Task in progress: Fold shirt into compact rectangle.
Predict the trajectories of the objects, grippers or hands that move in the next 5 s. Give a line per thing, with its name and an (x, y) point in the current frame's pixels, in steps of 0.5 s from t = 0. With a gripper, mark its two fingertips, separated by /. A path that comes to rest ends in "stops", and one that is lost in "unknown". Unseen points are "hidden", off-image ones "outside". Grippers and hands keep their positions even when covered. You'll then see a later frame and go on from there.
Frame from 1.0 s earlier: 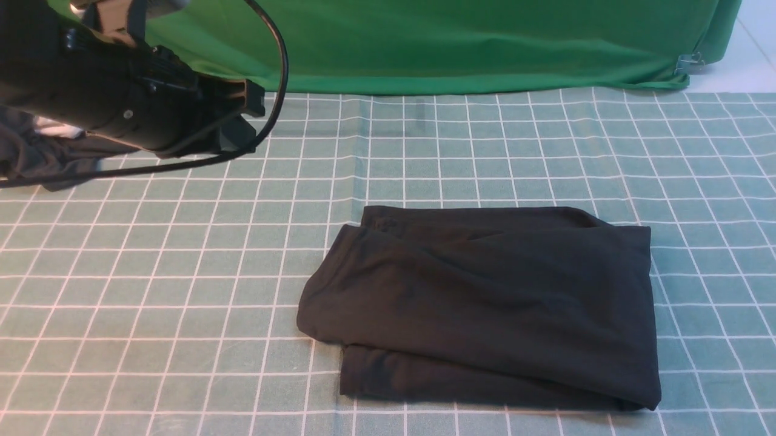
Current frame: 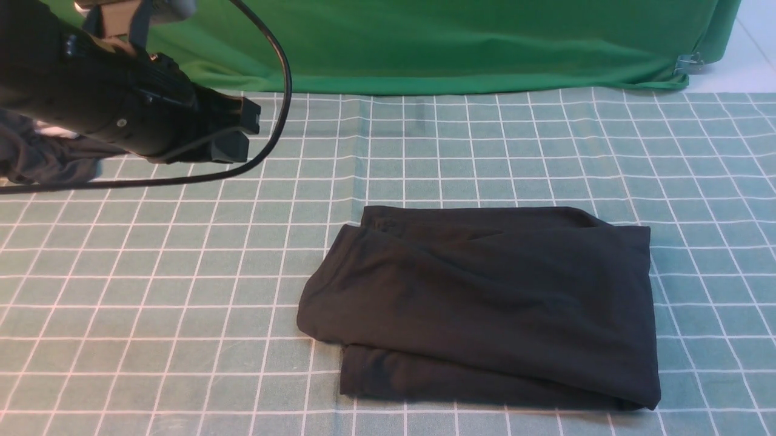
robot's left gripper: (236, 150)/(239, 150) (227, 154)/(231, 154) (224, 151)/(228, 151) (98, 106)/(103, 107) outside (60, 306)/(65, 307) (70, 366)/(75, 367) (58, 369)/(63, 369) (43, 368)/(48, 368) stops

